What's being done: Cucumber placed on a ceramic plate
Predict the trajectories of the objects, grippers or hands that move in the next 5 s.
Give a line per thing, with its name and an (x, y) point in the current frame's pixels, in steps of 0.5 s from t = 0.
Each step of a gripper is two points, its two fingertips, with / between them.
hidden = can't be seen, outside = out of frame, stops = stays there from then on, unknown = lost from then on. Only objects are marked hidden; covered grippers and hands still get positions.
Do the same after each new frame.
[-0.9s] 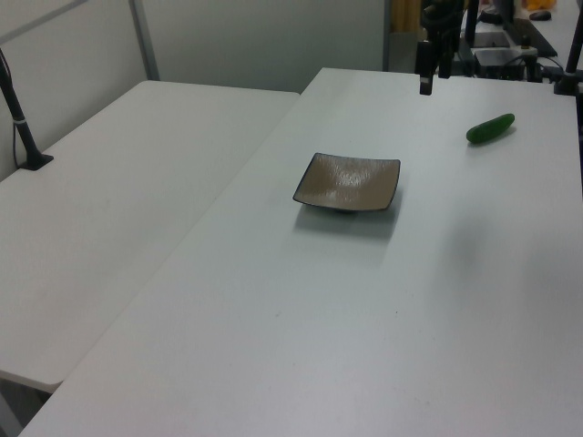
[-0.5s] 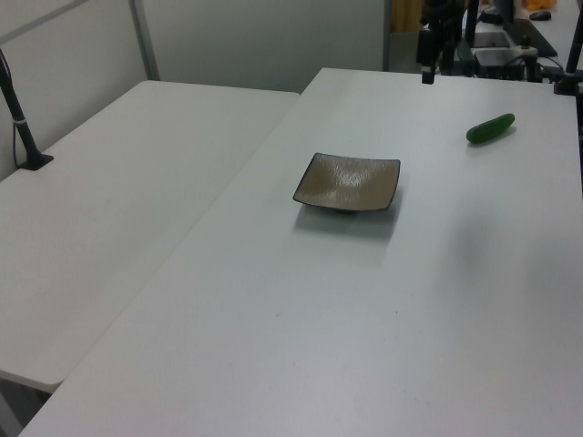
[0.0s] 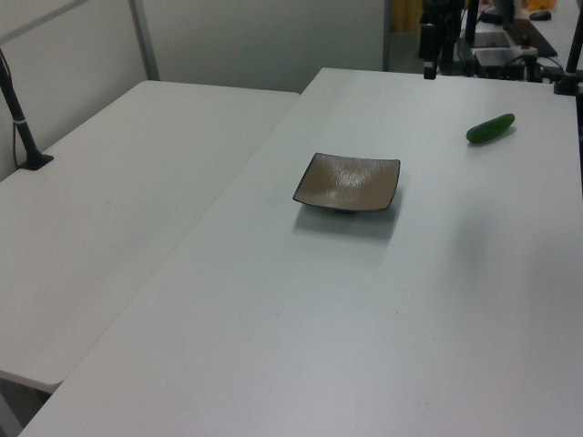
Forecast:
green cucumber: (490, 129) (490, 129) (490, 129) (490, 129) (490, 129) (490, 129) (489, 128) (468, 107) (433, 108) (403, 132) (369, 162)
robot gripper: (429, 77)/(447, 63) (491, 62)/(492, 46) (510, 71)/(492, 54) (522, 81)/(499, 67) (517, 117)/(491, 104) (504, 136)/(484, 123) (494, 137)/(485, 127) (472, 117)/(466, 107) (435, 119)/(432, 109) (400, 143)/(403, 131) (364, 166)/(377, 153)

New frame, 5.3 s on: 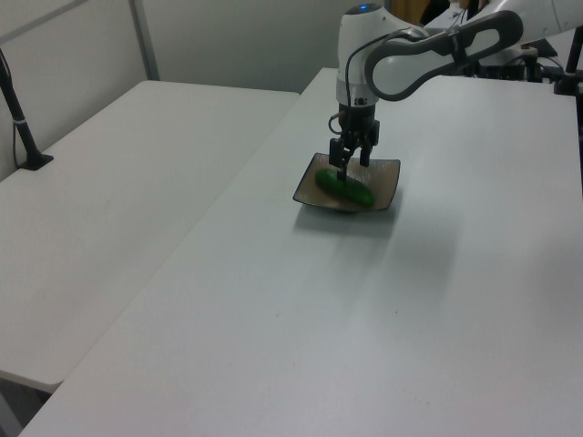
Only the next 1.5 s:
robot gripper: (342, 178)/(364, 165) (342, 151)/(369, 138) (393, 123)/(417, 105) (422, 121)/(439, 98)

